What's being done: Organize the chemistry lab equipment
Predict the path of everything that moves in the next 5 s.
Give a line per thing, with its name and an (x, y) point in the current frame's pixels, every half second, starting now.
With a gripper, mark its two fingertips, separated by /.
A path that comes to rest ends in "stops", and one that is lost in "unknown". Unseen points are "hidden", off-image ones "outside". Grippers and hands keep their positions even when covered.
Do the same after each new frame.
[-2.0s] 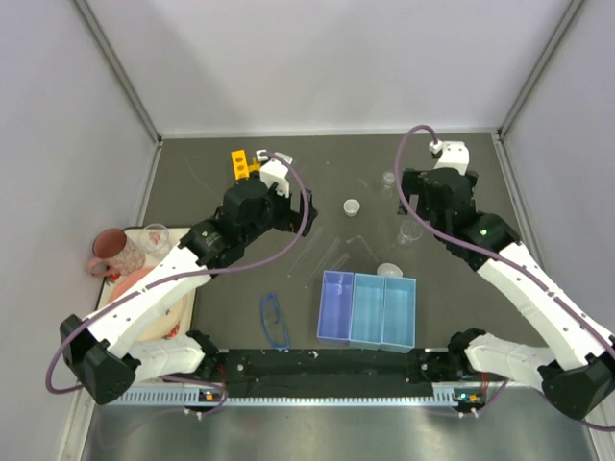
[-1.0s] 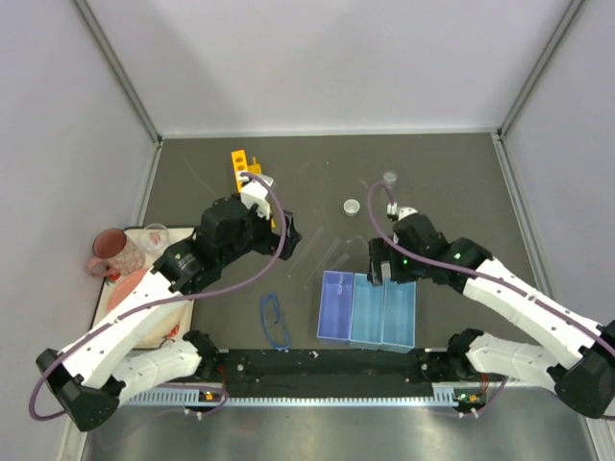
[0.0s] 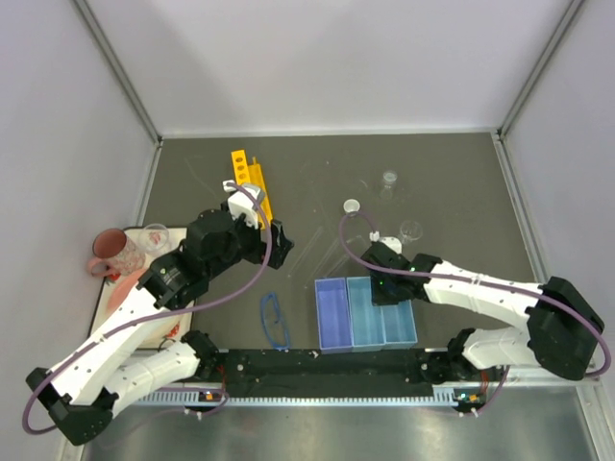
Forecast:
blue three-compartment organizer: (365, 313) (356, 300) (396, 206) (441, 161) (443, 150) (438, 163) (440, 167) stops
short glass test tube: (335, 267) hidden (343, 272) (349, 277) (358, 283) (363, 287) stops
robot's left gripper: (260, 230)/(292, 242) (259, 231)/(291, 244) (261, 232)/(292, 245) (265, 236)/(295, 250) (267, 240)/(296, 255) (264, 244)/(293, 260) (262, 248)/(290, 264) (259, 238)/(289, 253) (245, 207)/(281, 206) (225, 198)/(254, 189) (230, 188)/(256, 182)
robot's right gripper: (375, 301)/(375, 301) (366, 286)/(367, 286) (413, 199)/(414, 200) (464, 163)/(465, 163) (460, 153)/(460, 153) (453, 170)/(453, 170) (452, 165)/(462, 175) (456, 145)/(470, 159) (418, 122)/(441, 130) (380, 218)/(403, 218) (382, 229)/(405, 228)

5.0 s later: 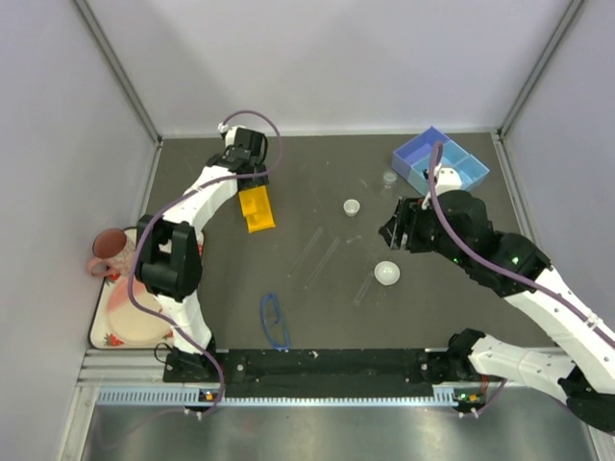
yellow test tube rack: (253, 190) (252, 191) (251, 192) (251, 192) (250, 179) (312, 198) (396, 214) (437, 243) (451, 269) (454, 277) (455, 280)
robot's left gripper: (230, 188)/(255, 181) (232, 188)/(254, 184) (236, 191)/(250, 188) (237, 190)/(250, 188) (232, 179)/(245, 177) (289, 189)/(304, 191) (373, 203)/(388, 210) (420, 230)/(433, 239) (440, 252)/(451, 263) (448, 267)/(457, 278) (445, 260)/(460, 279)
robot's right gripper: (381, 229)/(404, 228) (373, 235)/(396, 233) (368, 239)/(391, 237) (366, 242)/(389, 239) (371, 245)/(394, 242) (410, 236)/(437, 236) (486, 217)/(513, 230) (516, 212)/(537, 232) (514, 214)/(534, 234) (499, 219)/(518, 238) (498, 219)/(517, 238)

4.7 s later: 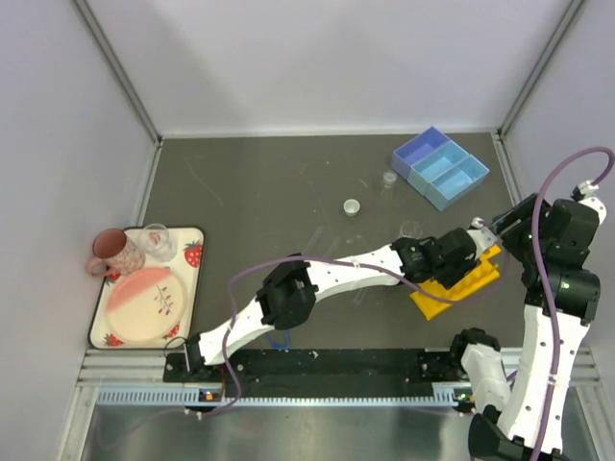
yellow test tube rack: (455, 280) (455, 280) (455, 280) (455, 280) (455, 280) (452, 279) (452, 280) (450, 272) (456, 254) (464, 233) (464, 225)
robot's left gripper: (447, 265)/(457, 276) (446, 258)/(462, 279) (440, 236)/(459, 259) (369, 188)/(395, 205) (283, 203)/(312, 212) (282, 226)/(309, 235) (284, 226)/(311, 235) (283, 225)/(310, 234) stops
robot's right gripper: (497, 219)/(517, 238) (499, 219)/(519, 238) (511, 211)/(531, 231) (470, 243)/(487, 261) (437, 274)/(453, 289) (417, 275)/(437, 286) (420, 278)/(440, 291) (428, 272)/(444, 281) (443, 261)/(454, 269) (448, 229)/(459, 237) (447, 224)/(461, 235)

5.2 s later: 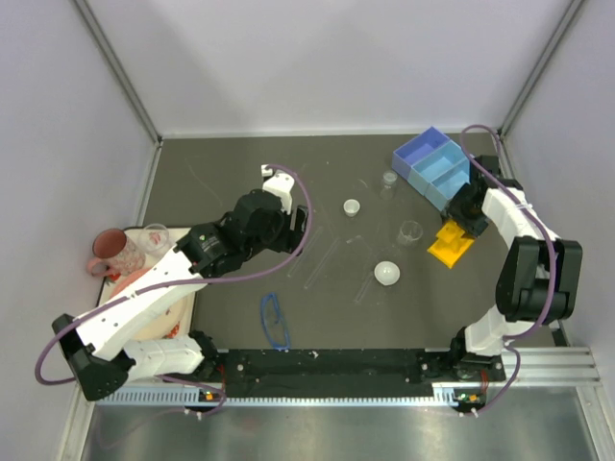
long glass test tube: (305, 252) (305, 252) (305, 252) (305, 252) (305, 252) (305, 252) (305, 252) (303, 251) (299, 244) (309, 231) (308, 257)
robot's left gripper: (278, 226)/(305, 235) (277, 225)/(304, 234) (255, 220)/(289, 228) (273, 239)/(300, 250) (290, 244)/(313, 258) (294, 246)/(315, 260) (296, 250)/(309, 257) (300, 251)/(305, 253) (296, 245)/(301, 247) (308, 229)/(312, 232) (307, 258)/(309, 262)
robot's right gripper: (446, 224)/(463, 236) (456, 188)/(476, 201) (373, 216)/(395, 215) (365, 237)/(388, 234) (376, 252)/(398, 248) (378, 253)/(400, 249) (379, 257)/(401, 252) (379, 256)/(401, 252) (376, 258)/(398, 254) (356, 256)/(373, 249) (336, 238)/(345, 226)

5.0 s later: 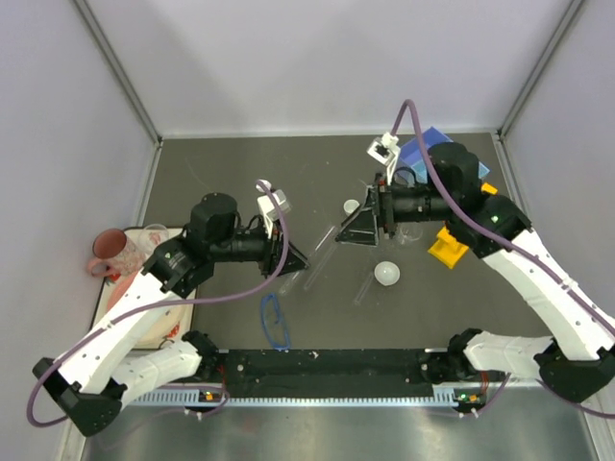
long glass test tube: (307, 260) (307, 265) (307, 267) (307, 267) (307, 266) (307, 266) (317, 256) (383, 198) (464, 185) (490, 172) (501, 169)
robot's left gripper: (307, 260)/(309, 264) (309, 266)/(310, 270) (310, 266)/(311, 270) (310, 265)/(311, 269) (309, 264)/(310, 268) (309, 264)/(310, 268) (302, 238)/(313, 267) (272, 221)/(297, 243) (266, 240)/(292, 259) (260, 253)/(287, 268) (257, 257)/(284, 271)
robot's right gripper: (334, 238)/(342, 226) (321, 242)/(329, 231) (317, 240)/(321, 233) (316, 240)/(320, 234) (320, 245)/(324, 239) (318, 242)/(319, 239) (318, 241)/(320, 238) (393, 183)/(398, 183) (477, 165)/(482, 167) (501, 159)/(506, 161) (512, 159)/(518, 161)

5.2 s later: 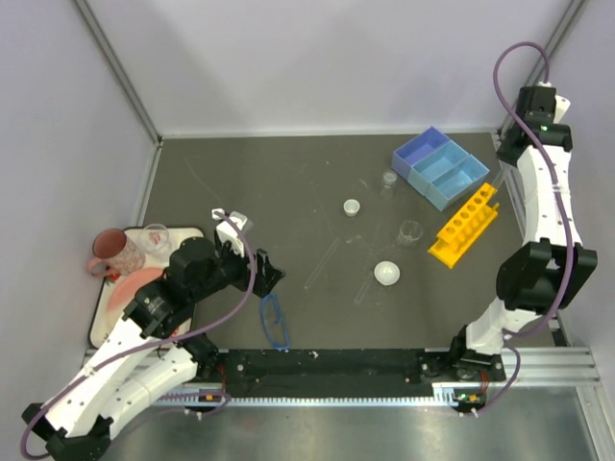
long glass test tube: (504, 170) (502, 169) (501, 170) (498, 177) (492, 190) (488, 196) stops
robot's left gripper: (256, 257)/(283, 272) (255, 258)/(282, 273) (255, 259)/(283, 274) (253, 260)/(281, 276) (253, 261)/(280, 276) (253, 261)/(281, 277) (260, 254)/(288, 267) (282, 267)/(307, 276) (301, 266)/(324, 278) (310, 266)/(316, 270) (308, 268)/(310, 269)
robot's right gripper: (510, 161)/(515, 163) (511, 159)/(516, 161) (506, 158)/(511, 160) (502, 169)/(507, 171) (498, 180)/(502, 182) (488, 179)/(507, 188) (489, 158)/(513, 170) (433, 199)/(457, 206) (429, 218)/(452, 223) (429, 225)/(451, 229) (422, 226)/(444, 230)

